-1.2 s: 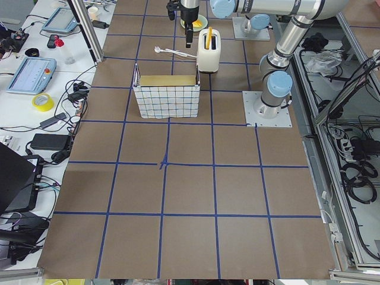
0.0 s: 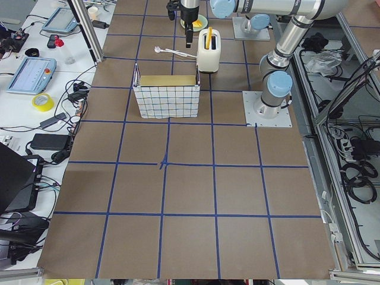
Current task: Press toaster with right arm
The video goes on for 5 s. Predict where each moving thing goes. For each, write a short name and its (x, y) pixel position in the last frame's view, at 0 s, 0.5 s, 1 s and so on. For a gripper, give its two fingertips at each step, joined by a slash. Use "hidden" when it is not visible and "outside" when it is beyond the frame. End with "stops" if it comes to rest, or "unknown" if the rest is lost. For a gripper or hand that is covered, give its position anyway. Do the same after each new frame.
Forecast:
robot's right gripper: outside outside outside outside (213, 5)/(213, 5) (215, 15)/(215, 15) (209, 22)/(209, 22) (211, 26)/(211, 26) stops

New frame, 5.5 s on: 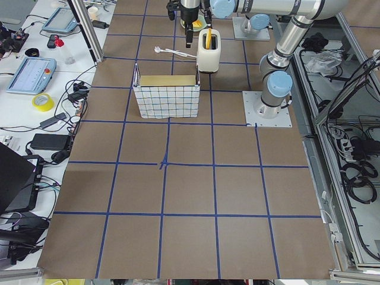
robot's right gripper: (211, 30)/(211, 30) (211, 31)/(211, 31) (210, 32)/(210, 32) (210, 36)/(210, 36) (210, 36)/(210, 36) (204, 28)/(204, 28) (199, 15)/(199, 15) outside outside outside outside

